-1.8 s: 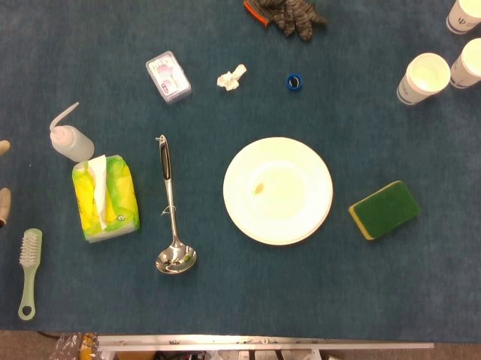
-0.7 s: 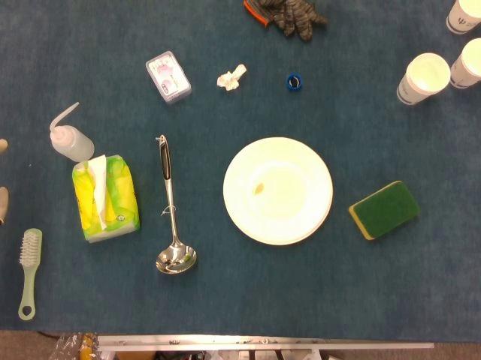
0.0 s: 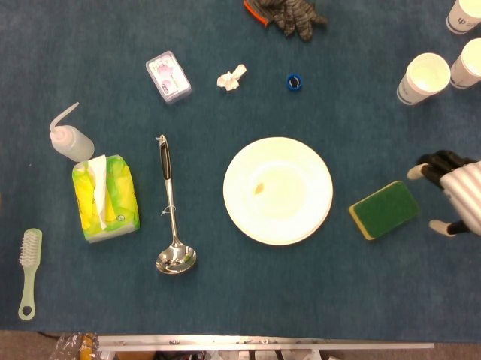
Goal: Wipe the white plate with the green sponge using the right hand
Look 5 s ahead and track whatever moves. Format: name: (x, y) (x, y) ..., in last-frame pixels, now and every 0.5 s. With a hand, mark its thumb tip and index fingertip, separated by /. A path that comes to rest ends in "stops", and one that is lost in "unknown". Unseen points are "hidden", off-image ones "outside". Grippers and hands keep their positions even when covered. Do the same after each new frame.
green and yellow sponge: (384, 210) (384, 210) (384, 210) (384, 210) (384, 210) (387, 212) (382, 205) (371, 189) (356, 179) (326, 175) (305, 170)
right robot hand: (432, 224)/(410, 175) (410, 230)/(383, 185) (409, 231)/(381, 186) (409, 230)/(380, 185) (410, 228)/(383, 184) (411, 226)/(389, 186) (404, 219)/(386, 180) (394, 203)/(374, 163) (380, 191)/(358, 154) (350, 185)/(324, 150) (329, 179)/(302, 147)

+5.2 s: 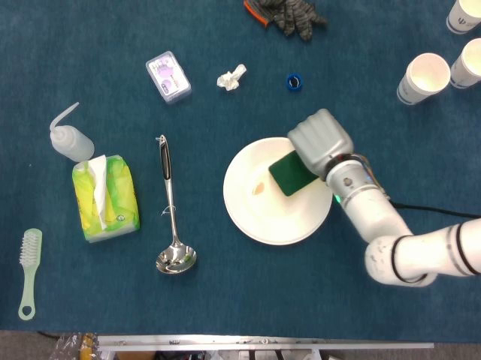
green and yellow sponge: (299, 168) (279, 174) (278, 174) (271, 177) (281, 172) (269, 173) (275, 171) (287, 164) (277, 173) (300, 160) (304, 158)
right robot hand: (323, 176)/(296, 146) (301, 181)/(273, 151) (299, 181)/(272, 151) (292, 184)/(265, 155) (301, 178)/(274, 150) (290, 179)/(263, 150) (295, 178)/(267, 150) (307, 171)/(280, 143) (298, 179)/(270, 151) (319, 167)/(292, 139) (326, 165)/(300, 135)

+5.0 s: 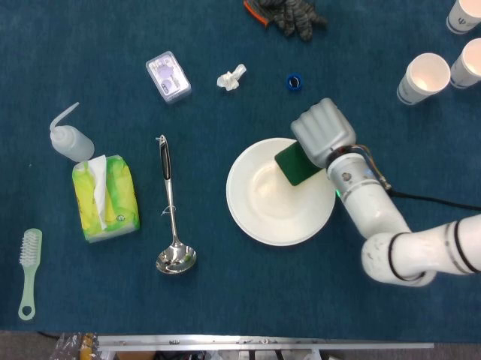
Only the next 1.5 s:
green and yellow sponge: (304, 158) (334, 174) (358, 189) (365, 191)
right robot hand: (326, 165)/(300, 135) (359, 184)/(330, 148) (383, 199)/(352, 159) (390, 203)/(358, 159)

